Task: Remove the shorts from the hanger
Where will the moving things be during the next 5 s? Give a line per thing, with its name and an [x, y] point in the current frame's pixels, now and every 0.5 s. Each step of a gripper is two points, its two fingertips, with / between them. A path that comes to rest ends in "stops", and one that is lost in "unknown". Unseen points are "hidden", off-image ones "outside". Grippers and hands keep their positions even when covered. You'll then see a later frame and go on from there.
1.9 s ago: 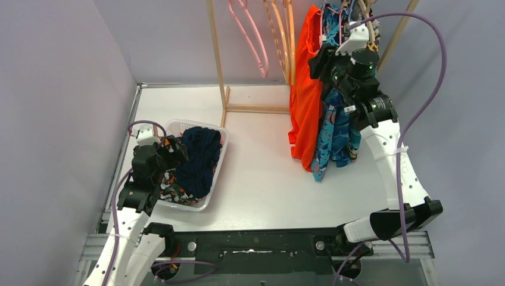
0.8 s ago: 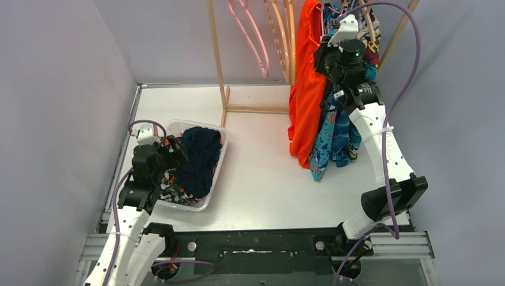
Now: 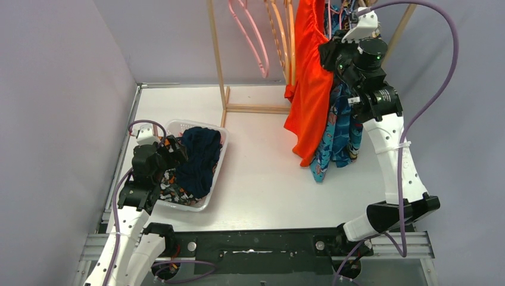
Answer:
orange shorts: [310, 85] [305, 105] [298, 128] [290, 143] [279, 153] [275, 163] [270, 176] [268, 182] stops
pink wire hanger: [328, 16] [320, 52] [309, 95] [295, 123] [280, 140] [274, 147] [270, 150] stops
robot's left gripper: [164, 151]/[183, 146] [164, 152]/[183, 147] [165, 152]/[184, 147] [178, 153]/[195, 149] [216, 151]/[232, 153] [222, 141]/[237, 143] [214, 132]/[230, 135] [232, 149]/[246, 151] [243, 149]/[257, 152] [250, 150]/[260, 151] [236, 151]/[236, 151]
robot's right gripper: [322, 46]/[323, 46] [314, 87]/[315, 87] [304, 131]/[306, 131] [297, 160]/[298, 159] [286, 177]/[287, 177] [286, 178]/[287, 177] [288, 177]/[289, 176] [282, 182]/[282, 182] [284, 182]/[285, 181] [289, 184]/[289, 183] [292, 187]/[293, 187]

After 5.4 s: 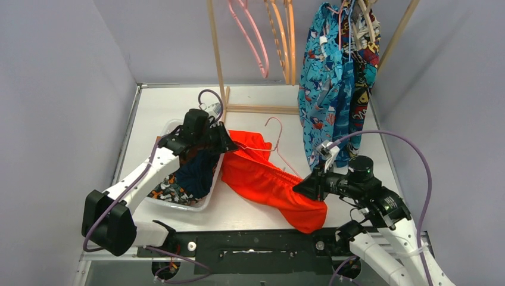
pink wire hanger: [271, 152] [274, 153] [275, 153] [272, 163] [268, 173] [267, 174] [267, 173] [273, 169] [272, 168] [274, 165] [276, 162]
robot's left gripper: [235, 147]/[235, 147] [238, 148]/[238, 148] [239, 141]/[239, 141] [239, 152]/[239, 152] [244, 164]/[244, 164] [241, 170]/[241, 170] [241, 169]/[241, 169] [240, 155]/[240, 155] [233, 149]/[233, 149] [230, 147]/[230, 147] [233, 160]/[244, 159]
robot's right gripper: [294, 187]/[295, 187] [298, 190]/[299, 189] [297, 190]/[298, 189] [290, 185]/[293, 184] [286, 181]/[296, 180] [274, 184]/[283, 185] [275, 177]/[276, 177] [281, 173]/[281, 173] [285, 174]/[285, 174] [291, 174]/[291, 174] [289, 171]/[289, 171]

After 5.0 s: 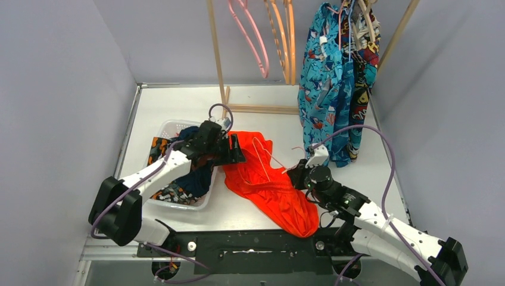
pink wire hanger: [276, 163] [275, 156] [276, 150] [270, 143] [257, 133] [253, 128] [258, 131] [275, 129] [293, 109] [296, 85] [299, 61]
robot's left gripper: [233, 160]/[244, 159] [246, 154]/[256, 151] [264, 160]/[268, 158] [261, 153]/[261, 153] [247, 135]/[247, 135] [245, 133]/[245, 133] [246, 140]/[246, 140] [249, 149]/[255, 139] [241, 153]/[252, 149] [223, 155]/[238, 154] [222, 158]/[238, 158]
robot's right gripper: [290, 171]/[290, 171] [287, 162]/[287, 162] [287, 157]/[287, 157] [283, 152]/[292, 153] [287, 165]/[298, 165] [278, 178]/[289, 176] [274, 177]/[274, 177] [283, 175]/[283, 175] [296, 156]/[297, 156] [304, 127]/[304, 127] [302, 108]/[302, 108]

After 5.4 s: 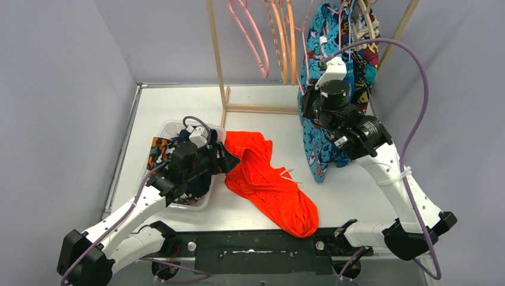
pink wire hanger: [301, 41] [305, 31] [305, 30] [304, 29] [304, 30] [306, 38] stops
robot's left gripper: [223, 159]/[238, 159] [223, 161]/[239, 161] [223, 161]/[239, 161] [225, 160]/[241, 160] [225, 161]/[240, 160] [227, 163]/[242, 163] [237, 178]/[253, 180] [241, 186]/[257, 186] [250, 190]/[264, 184] [252, 182]/[268, 177] [247, 185]/[264, 181]
robot's right gripper: [304, 98]/[304, 98] [307, 82]/[307, 82] [307, 79]/[308, 79] [310, 73]/[310, 73] [304, 79]/[309, 80] [309, 113]/[324, 114] [281, 188]/[295, 190] [288, 182]/[302, 189] [278, 189]/[281, 190] [268, 207]/[270, 208] [285, 175]/[301, 176]

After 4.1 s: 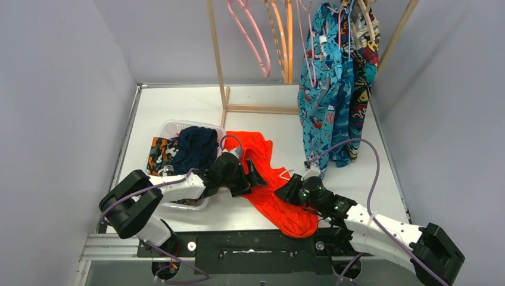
orange shorts: [270, 185] [270, 184] [271, 184] [270, 184] [266, 185] [266, 184] [264, 180] [264, 178] [264, 179] [270, 179] [259, 168]
robot's left gripper: [251, 190]/[265, 184] [251, 183]/[267, 178] [247, 185]/[263, 181] [247, 184]/[264, 181] [249, 179]/[267, 175] [252, 181]/[253, 181] [254, 153]/[256, 154] [249, 194]/[263, 203] [255, 184]/[272, 194] [270, 192]/[274, 194] [254, 168]/[256, 169]
robot's right gripper: [276, 192]/[279, 193] [269, 209]/[271, 209] [287, 177]/[303, 179] [279, 190]/[281, 190] [262, 202]/[263, 202] [266, 196]/[273, 195] [291, 172]/[302, 175] [295, 171]/[311, 176] [304, 173]/[319, 181] [308, 172]/[324, 181] [307, 169]/[323, 177]

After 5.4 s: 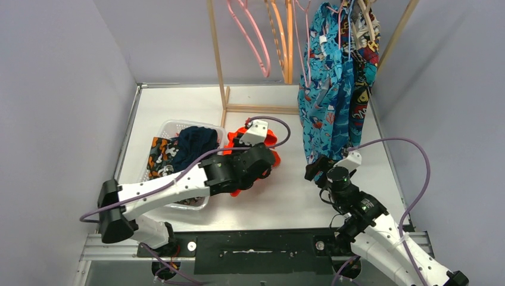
orange shorts: [250, 158] [231, 144] [202, 129] [182, 138] [187, 147] [189, 147] [191, 147] [191, 150] [191, 157] stops
white laundry basket with clothes: [181, 165] [181, 165] [181, 165] [182, 165] [185, 164] [190, 163] [190, 164] [191, 166] [193, 172] stops
robot's left gripper: [240, 144]/[243, 144] [221, 129]/[223, 129] [185, 104]/[188, 104] [159, 124]/[162, 124] [179, 143]/[181, 142] [188, 148]/[190, 147] [181, 142]/[194, 137] [184, 126]/[196, 121] [196, 143]/[198, 143] [192, 142]/[200, 138] [186, 140]/[198, 134]

